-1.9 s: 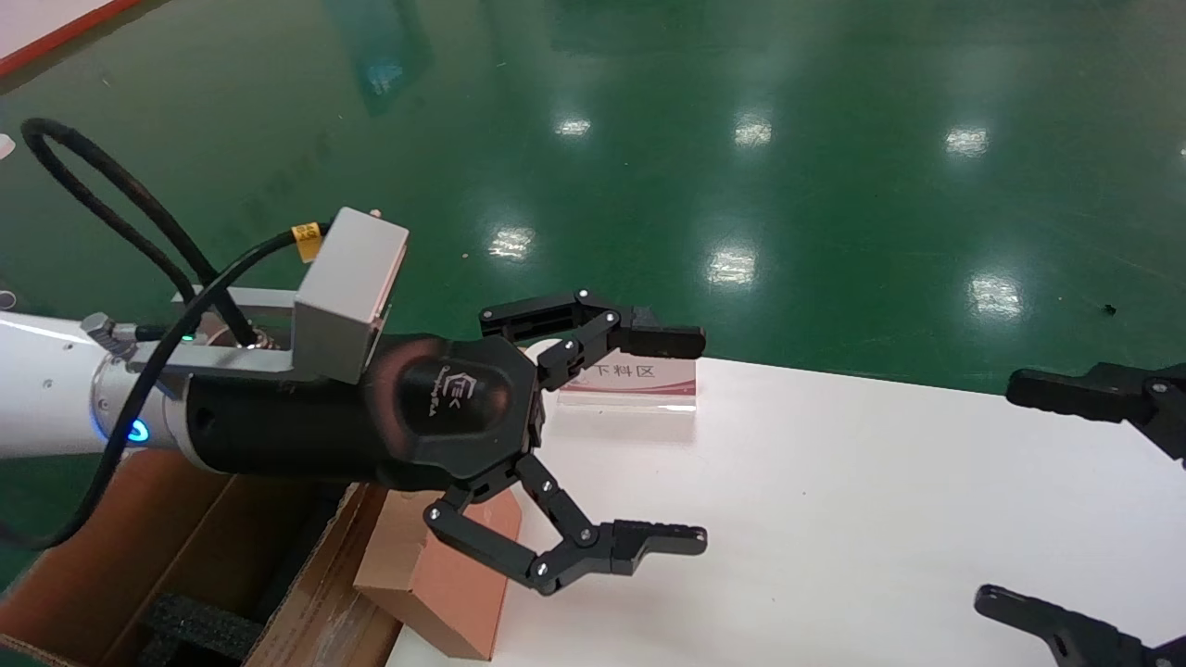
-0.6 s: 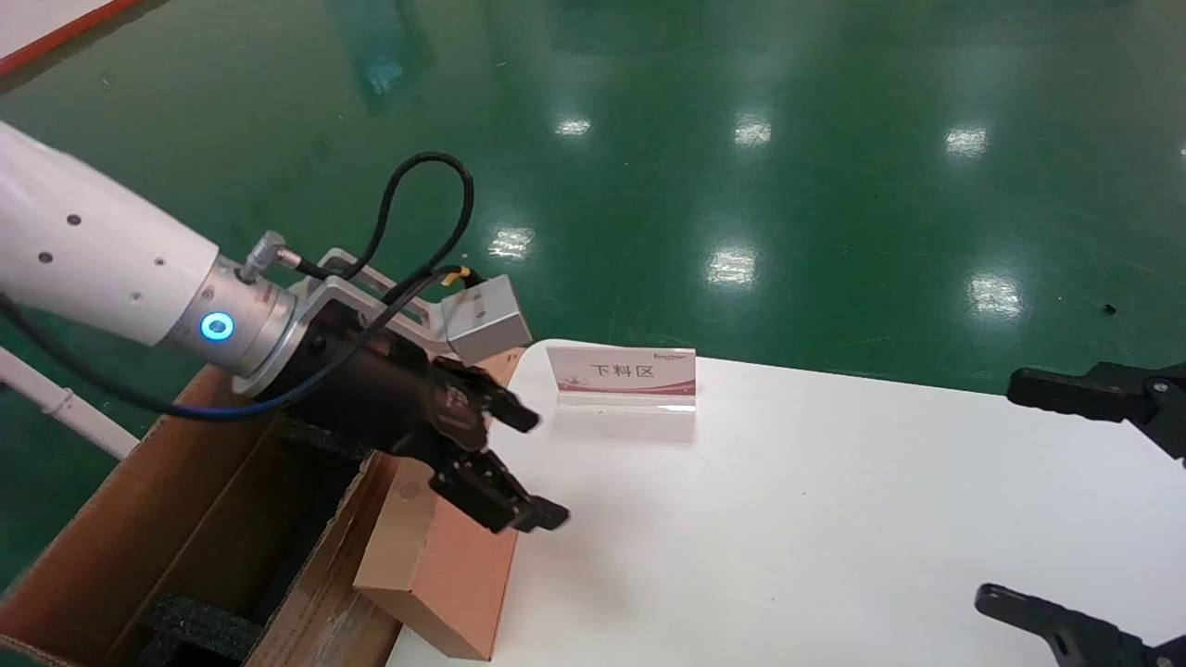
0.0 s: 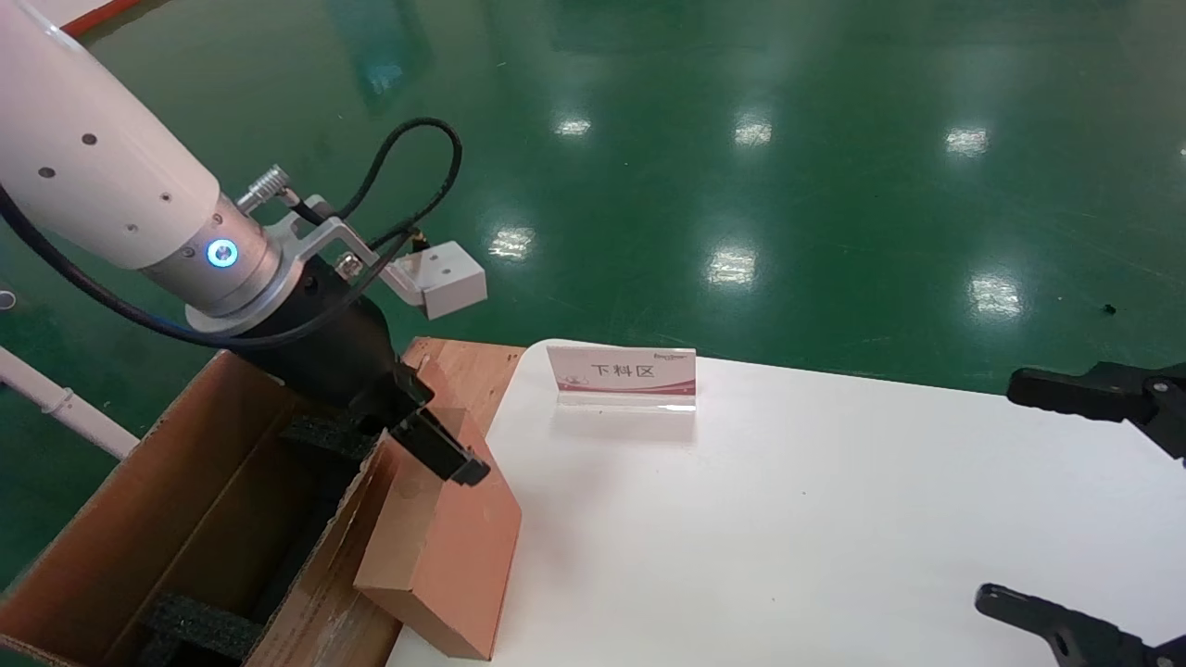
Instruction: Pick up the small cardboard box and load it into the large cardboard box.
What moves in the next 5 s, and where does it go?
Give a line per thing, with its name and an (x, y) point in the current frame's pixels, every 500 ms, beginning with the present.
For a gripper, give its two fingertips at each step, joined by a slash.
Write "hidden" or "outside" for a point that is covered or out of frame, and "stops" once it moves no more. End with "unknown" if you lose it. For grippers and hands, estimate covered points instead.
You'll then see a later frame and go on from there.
small cardboard box: (441, 535) (441, 535) (441, 535) (440, 535) (440, 535) (439, 535) (438, 533) (437, 532) (439, 530) (471, 419) (326, 243)
robot's left gripper: (501, 466)/(465, 399) (476, 504)/(435, 440) (461, 531)/(420, 468) (462, 544)/(422, 480) (472, 543)/(432, 481) (479, 552)/(440, 492) (480, 551)/(441, 492) (478, 549)/(445, 498) (477, 533)/(457, 504) (478, 408)/(468, 395) (345, 285)/(334, 273)
robot's right gripper: outside outside outside outside outside outside outside outside outside/(1178, 539) (1151, 618)/(1156, 578) (1151, 603)/(1153, 591)

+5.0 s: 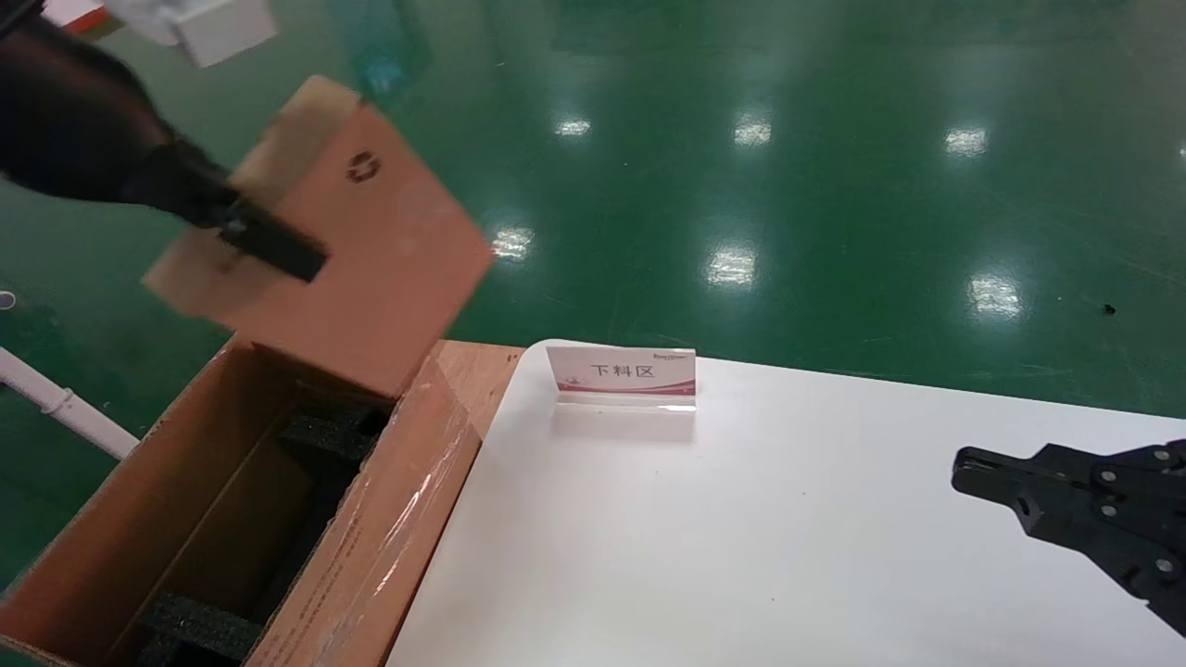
small cardboard box: (326, 243) (204, 411) (170, 487) (187, 493) (196, 485) (207, 494) (210, 508) (211, 515) (300, 569) stops
robot's left gripper: (345, 285)/(334, 273) (210, 417)/(200, 406) (216, 473)/(205, 464) (220, 469)/(209, 461) (217, 456)/(206, 448) (222, 465)/(211, 458) (219, 486)/(209, 479) (220, 489)/(204, 479) (246, 475)/(214, 452) (340, 388)/(298, 345) (420, 368)/(382, 312)
robot's right gripper: (1151, 603)/(1153, 591) (1151, 603)/(1153, 591) (1151, 605)/(1153, 589) (1153, 634)/(1161, 565) outside outside outside stops

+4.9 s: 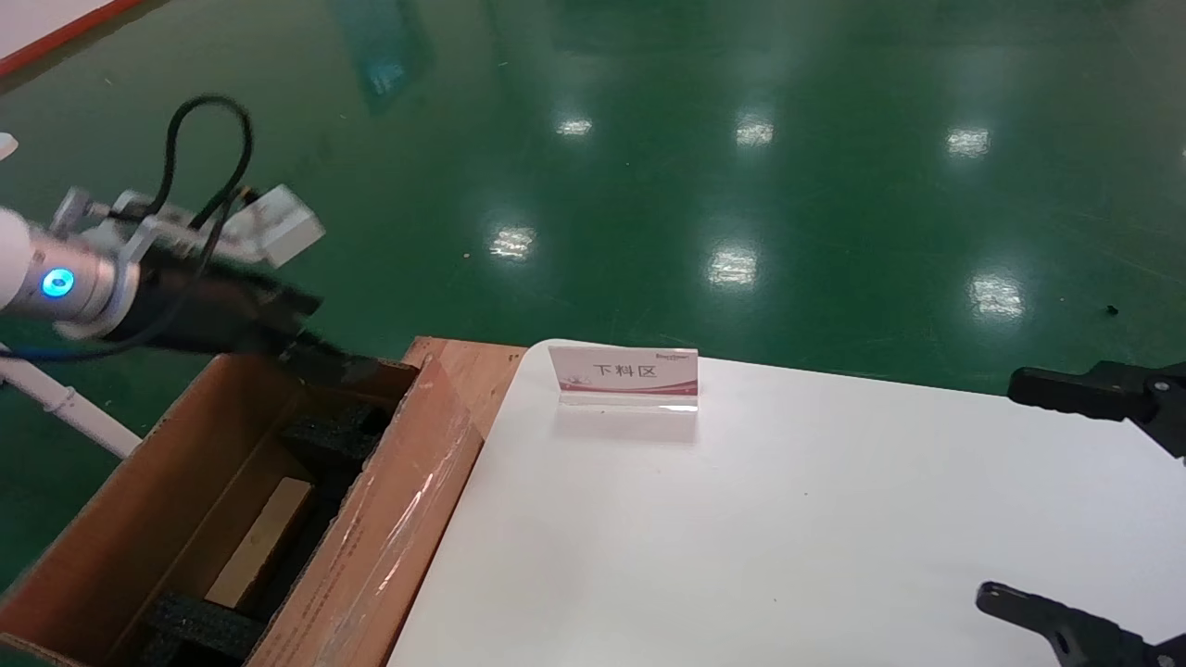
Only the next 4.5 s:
robot's left gripper: (400, 365)/(360, 311) (514, 404)/(486, 335) (625, 462)/(609, 370) (701, 516)/(696, 384) (690, 534)/(691, 358) (677, 527)/(678, 345) (681, 531)/(682, 349) (684, 535)/(686, 354) stops

